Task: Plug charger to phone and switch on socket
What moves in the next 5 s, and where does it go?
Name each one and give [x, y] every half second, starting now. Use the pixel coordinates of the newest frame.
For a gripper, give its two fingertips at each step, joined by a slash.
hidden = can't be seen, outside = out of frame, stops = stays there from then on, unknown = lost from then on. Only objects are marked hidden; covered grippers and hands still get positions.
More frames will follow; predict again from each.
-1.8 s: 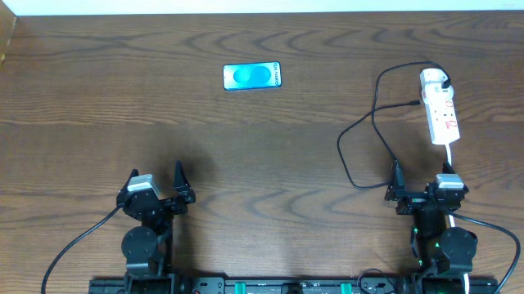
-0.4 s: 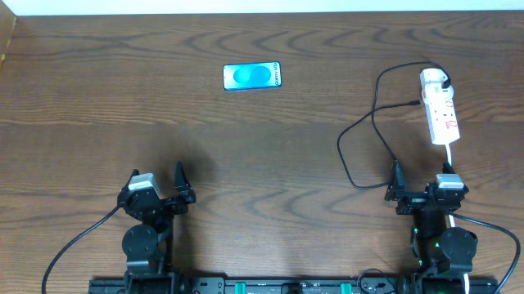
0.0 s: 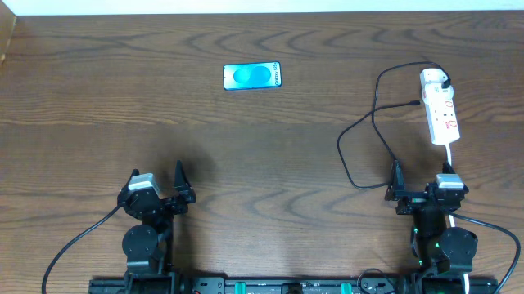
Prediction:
left gripper: [135, 170]/[179, 161] [135, 169]/[179, 161] [133, 169]/[177, 160] [136, 159]/[181, 151] [142, 147]/[187, 143] [157, 133]/[200, 140] [168, 121]/[211, 137] [167, 104]/[208, 124] [166, 87]/[206, 111] [191, 52]/[224, 79] [209, 14]/[239, 37]

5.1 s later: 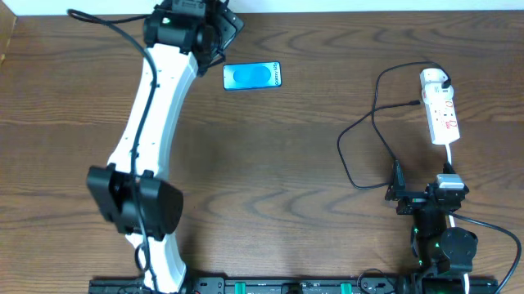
left gripper: [212, 7]/[242, 29] [223, 2]/[251, 16] [227, 37]/[259, 57] [232, 57]/[265, 81] [257, 42]/[285, 72] [263, 26]/[290, 57] [249, 22]/[277, 48] [234, 17]/[264, 39] [230, 17]/[260, 37] [237, 36]/[240, 68] [240, 50]/[232, 88]

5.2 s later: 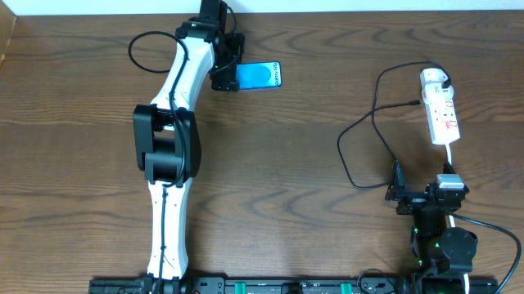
left gripper: [241, 52]/[236, 88] [243, 54]/[241, 88] [236, 53]/[235, 87] [231, 46]/[230, 80] [234, 35]/[238, 63] [239, 23]/[253, 42] [244, 12]/[267, 21] [245, 22]/[273, 27] [245, 37]/[276, 41] [245, 52]/[279, 55] [240, 56]/[275, 59]

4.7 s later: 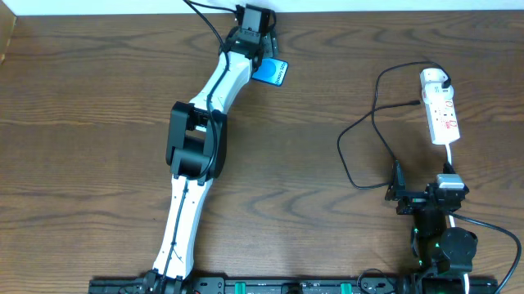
blue-screen smartphone: [258, 68] [258, 68] [259, 67] [258, 73] [256, 82] [254, 87] stops
left gripper: [239, 52]/[275, 56] [240, 58]/[275, 61] [242, 61]/[278, 66] [241, 65]/[277, 70] [239, 70]/[275, 76] [237, 74]/[273, 80] [236, 60]/[273, 65] [241, 42]/[273, 49] [269, 42]/[251, 78] [269, 56]/[247, 97] [264, 61]/[246, 102]

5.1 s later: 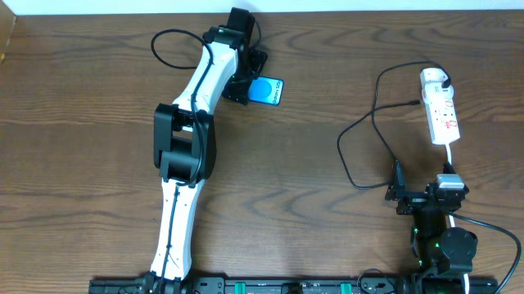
left gripper: [263, 62]/[246, 103] [262, 66]/[245, 103] [261, 67]/[245, 104] [261, 66]/[246, 102] [258, 69]/[243, 104] [250, 52]/[228, 88] [244, 11]/[216, 49] [250, 22]/[225, 60] [253, 50]/[232, 86] [254, 55]/[235, 91] [255, 60]/[238, 96]

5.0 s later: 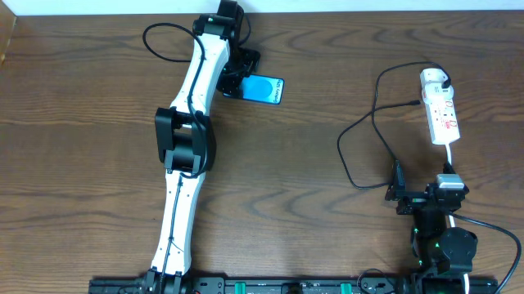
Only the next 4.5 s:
left gripper: [255, 60]/[238, 96] [254, 64]/[239, 101] [249, 63]/[235, 100] [253, 66]/[240, 104] [255, 66]/[246, 104] [256, 69]/[247, 107] [257, 70]/[247, 108] [259, 72]/[247, 109] [260, 72]/[247, 110] [258, 74]/[242, 110]

